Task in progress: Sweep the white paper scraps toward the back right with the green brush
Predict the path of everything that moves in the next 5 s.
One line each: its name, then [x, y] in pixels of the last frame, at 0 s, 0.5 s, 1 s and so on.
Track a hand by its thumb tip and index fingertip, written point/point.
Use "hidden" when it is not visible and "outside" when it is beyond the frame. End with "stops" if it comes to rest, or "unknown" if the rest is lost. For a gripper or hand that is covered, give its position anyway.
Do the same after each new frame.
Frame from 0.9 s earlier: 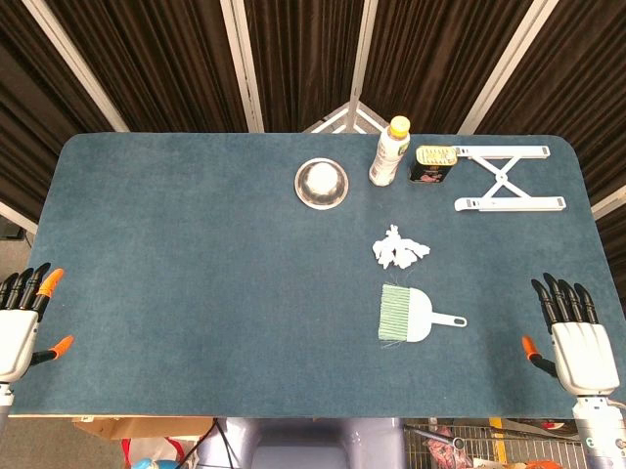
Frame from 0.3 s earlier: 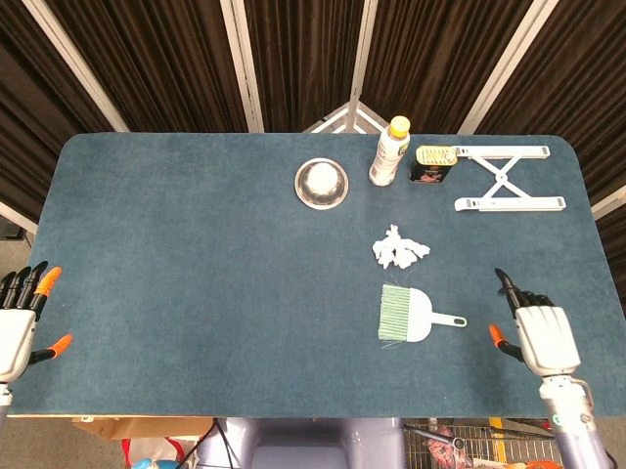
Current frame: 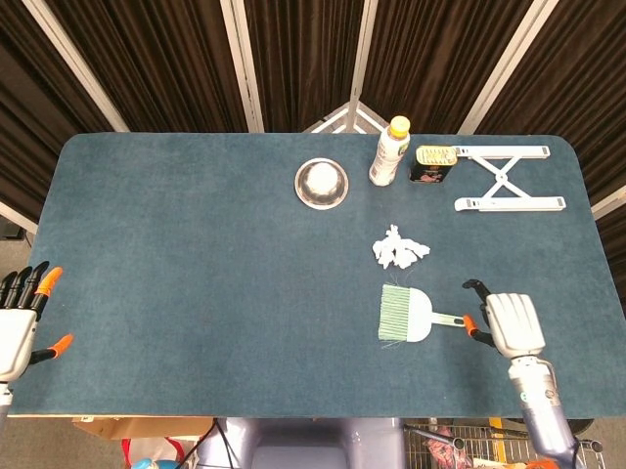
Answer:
green hand brush: [415, 315] [415, 315] [415, 315] [415, 315] [413, 312] [407, 296] [390, 269] [385, 250] [435, 236] [474, 222] [437, 233]
white paper scraps: [399, 249] [399, 249] [399, 249] [399, 249] [399, 249] [399, 249] [399, 249] [399, 249] [418, 241] [434, 240] [437, 240]
left robot hand: [71, 336]/[61, 269] [74, 337]/[64, 270] [76, 337]/[67, 270] [75, 336]/[67, 269] [75, 336]/[66, 269] [76, 338]/[67, 270] [77, 338]/[67, 269] [77, 337]/[65, 268] [77, 338]/[65, 269] [80, 340]/[70, 270] [83, 339]/[73, 270]
right robot hand: [466, 317]/[464, 285] [450, 327]/[450, 304] [446, 329]/[446, 309] [446, 327]/[448, 312] [445, 324]/[447, 311] [441, 306]/[444, 293] [425, 275]/[426, 261] [418, 254]/[418, 240] [470, 243]/[470, 229] [510, 232]/[512, 218] [471, 239]/[470, 223]

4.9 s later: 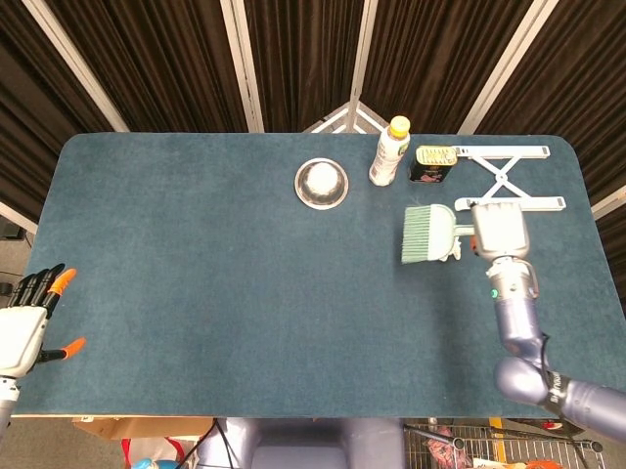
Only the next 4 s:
green hand brush: [438, 233] [430, 237] [484, 233] [528, 231] [463, 270] [409, 304] [407, 312] stops
white paper scraps: [437, 240] [438, 241] [474, 241] [485, 235] [484, 239] stops
left robot hand: [84, 339]/[74, 271] [77, 338]/[66, 269] [74, 338]/[62, 269] [78, 338]/[66, 270] [78, 338]/[67, 270] [77, 338]/[67, 270] [76, 339]/[66, 271] [73, 339]/[62, 271] [68, 338]/[56, 271]
right robot hand: [472, 238]/[472, 222] [459, 242]/[458, 228] [515, 237]/[515, 224] [565, 239]/[566, 225] [500, 277]/[501, 262] [445, 309]/[446, 295] [449, 322]/[448, 291] [474, 328]/[471, 271] [490, 323]/[491, 265]

